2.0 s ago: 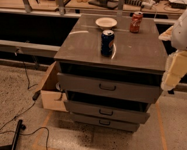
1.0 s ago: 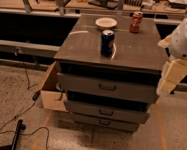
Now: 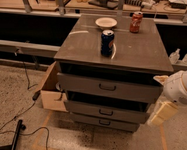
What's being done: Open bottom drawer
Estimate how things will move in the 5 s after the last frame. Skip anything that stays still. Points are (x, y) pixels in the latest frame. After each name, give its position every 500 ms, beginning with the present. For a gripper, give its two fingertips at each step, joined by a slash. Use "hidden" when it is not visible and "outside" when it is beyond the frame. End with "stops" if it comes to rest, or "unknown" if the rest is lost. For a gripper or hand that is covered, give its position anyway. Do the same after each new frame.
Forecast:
white robot gripper with yellow fingers: (154, 78)/(149, 124) (155, 91)/(149, 135) (148, 112)/(145, 149) (138, 129)/(135, 149) (137, 132)/(132, 149) (134, 134)/(127, 149) (131, 133)/(121, 149) (130, 128)/(119, 149) (129, 126)/(117, 149) (128, 125)/(116, 149) (125, 123)/(113, 148)

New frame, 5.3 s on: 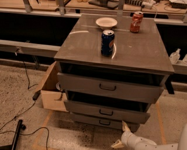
white robot gripper with yellow fingers: (123, 121)/(111, 146) (122, 121)/(112, 144) (122, 120)/(112, 142) (121, 120)/(112, 141) (118, 120)/(113, 134) (116, 120)/(114, 127) (116, 120)/(114, 127) (116, 128)/(115, 131) (118, 134)/(117, 137) (120, 137)/(118, 142) (120, 132)/(116, 145)

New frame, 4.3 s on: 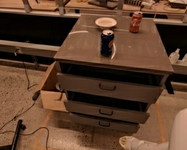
white robot gripper with yellow fingers: (120, 138)/(119, 141) (120, 133)/(117, 144) (121, 128)/(115, 144) (123, 122)/(114, 144) (123, 120)/(114, 142) (122, 119)/(114, 140) (122, 119)/(114, 139) (123, 119)/(115, 140) (122, 120)/(115, 137) (121, 121)/(116, 134) (120, 124)/(117, 133)

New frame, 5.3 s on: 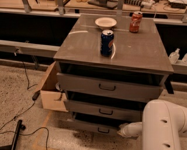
white robot gripper with yellow fingers: (119, 126)/(117, 132) (119, 128)/(117, 133) (120, 130)/(118, 138) (123, 132)/(120, 143) (129, 132)/(123, 149) (124, 132)/(121, 142) (119, 133)/(118, 135) (119, 129)/(118, 131) (118, 127)/(118, 129) (118, 127)/(117, 129) (117, 129)/(117, 130)

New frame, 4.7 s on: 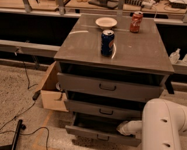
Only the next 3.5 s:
grey drawer with black handle: (103, 129) (103, 129) (103, 131) (103, 133) (102, 135) (102, 138) (101, 139) (101, 139)
white robot gripper with yellow fingers: (117, 128)/(117, 129) (117, 129)/(117, 131) (117, 133)/(117, 135) (118, 138)/(117, 139) (119, 144)/(118, 145) (120, 148)/(119, 149) (122, 149)/(121, 149) (123, 149)/(122, 149)

